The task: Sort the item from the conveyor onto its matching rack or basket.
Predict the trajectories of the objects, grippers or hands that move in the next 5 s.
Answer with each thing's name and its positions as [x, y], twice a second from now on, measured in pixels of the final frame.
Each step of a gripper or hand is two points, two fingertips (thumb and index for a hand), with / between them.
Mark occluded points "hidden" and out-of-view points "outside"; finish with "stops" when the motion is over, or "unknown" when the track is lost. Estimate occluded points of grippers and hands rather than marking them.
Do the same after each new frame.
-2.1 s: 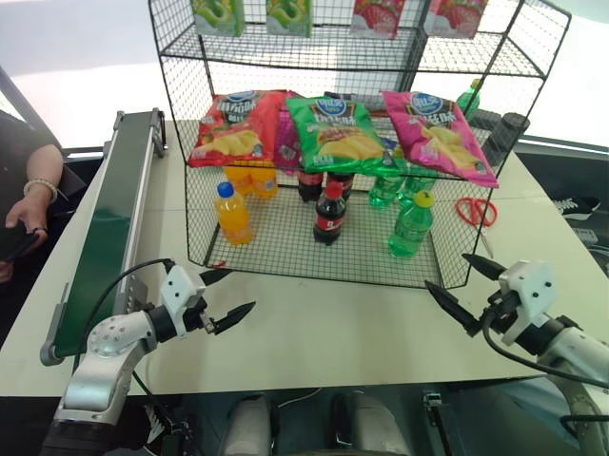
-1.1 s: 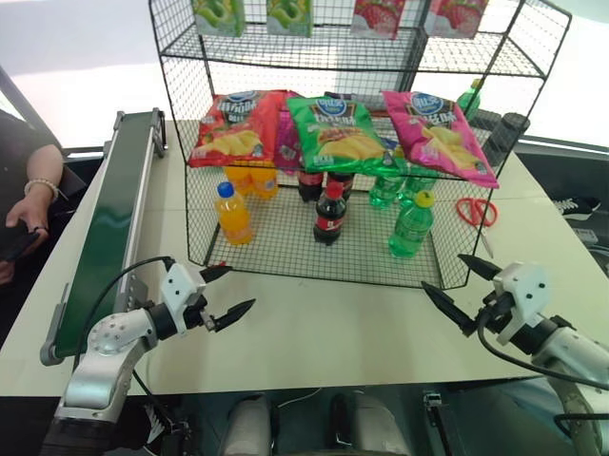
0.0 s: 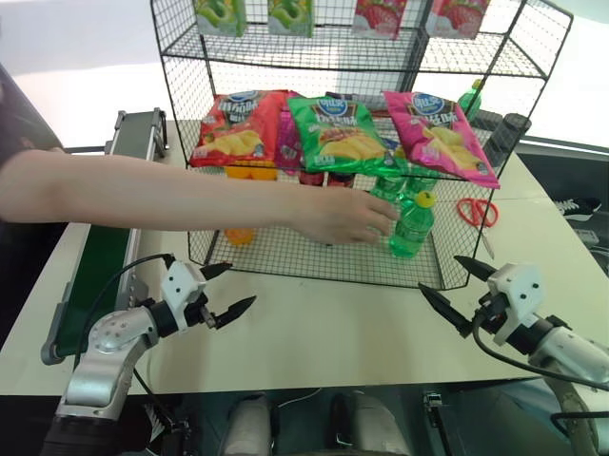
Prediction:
green soda bottle with yellow cap: [411, 226] [396, 224] [371, 219] [91, 124] [84, 96] [114, 90] [117, 103] [113, 112] [108, 122] [103, 136] [97, 150]
left gripper: [233, 264]/[257, 295] [235, 264]/[258, 296] [236, 263]/[259, 295] [234, 264]/[258, 296] [178, 245]/[212, 261] [99, 253]/[138, 249] [83, 254]/[125, 246] [73, 254]/[117, 245] [65, 255]/[111, 244] [64, 260]/[110, 247] [64, 262]/[109, 250]
right gripper: [418, 282]/[453, 256] [417, 281]/[453, 254] [416, 279]/[452, 253] [416, 279]/[451, 252] [387, 276]/[419, 247] [319, 291]/[345, 256] [311, 292]/[337, 258] [308, 292]/[334, 258] [306, 293]/[331, 259] [304, 295]/[328, 260] [302, 297]/[325, 260]
hand on the left: [381, 231]/[400, 215] [403, 209]/[422, 199] [379, 197]/[399, 183] [46, 74]/[71, 53] [63, 72]/[74, 60] [99, 67]/[111, 58] [73, 130]/[81, 126] [34, 203]/[36, 204] [4, 261]/[1, 267] [10, 261]/[4, 266] [13, 259]/[5, 266]
hand on the right: outside outside outside [46, 212]/[65, 218] [50, 217]/[64, 220] [50, 218]/[64, 220] [35, 218]/[47, 230] [16, 218]/[26, 241] [1, 218]/[10, 251] [1, 214]/[10, 249] [1, 213]/[9, 249]

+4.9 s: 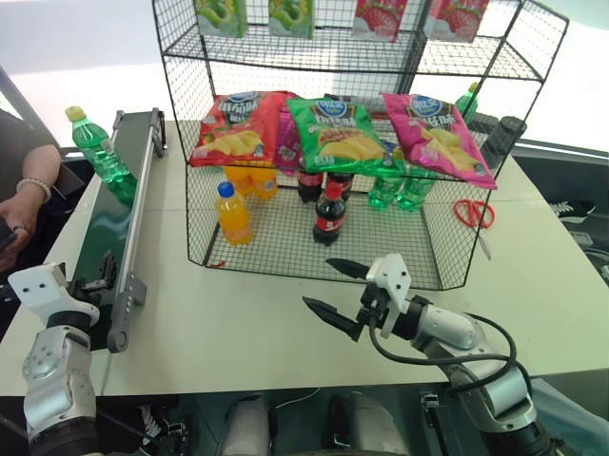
green soda bottle with yellow cap: [98, 147] [92, 162] [86, 179] [78, 198] [69, 221] [62, 237] [54, 251] [210, 237] [317, 256] [321, 259] [358, 243]
left gripper: [64, 262]/[109, 250] [65, 263]/[110, 251] [65, 263]/[110, 251] [64, 263]/[109, 251] [61, 261]/[108, 250] [55, 261]/[102, 249] [50, 260]/[96, 247] [202, 245]/[243, 256] [309, 253]/[330, 291] [312, 252]/[333, 292] [297, 249]/[314, 287]
right gripper: [302, 296]/[325, 260] [302, 297]/[324, 260] [302, 297]/[324, 260] [302, 297]/[324, 260] [302, 297]/[324, 260] [301, 298]/[324, 261] [301, 299]/[324, 262] [314, 276]/[337, 239] [304, 274]/[329, 236] [305, 272]/[330, 239] [340, 251]/[369, 227]

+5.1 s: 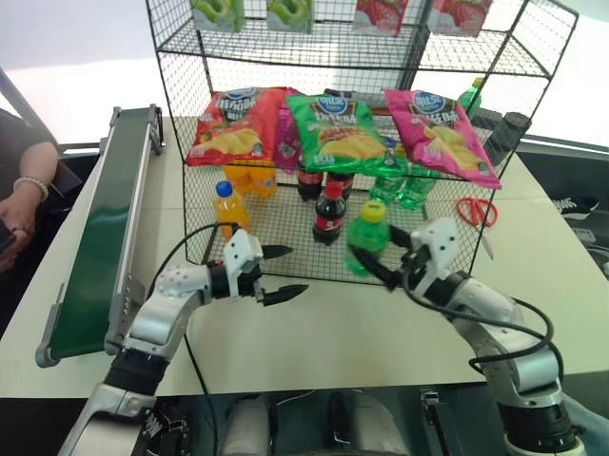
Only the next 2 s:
green soda bottle with yellow cap: [367, 238] [401, 228] [410, 220] stops
right gripper: [348, 246]/[379, 224] [383, 227]/[415, 217] [395, 215]/[428, 212] [395, 226]/[435, 220] [397, 251]/[436, 235]

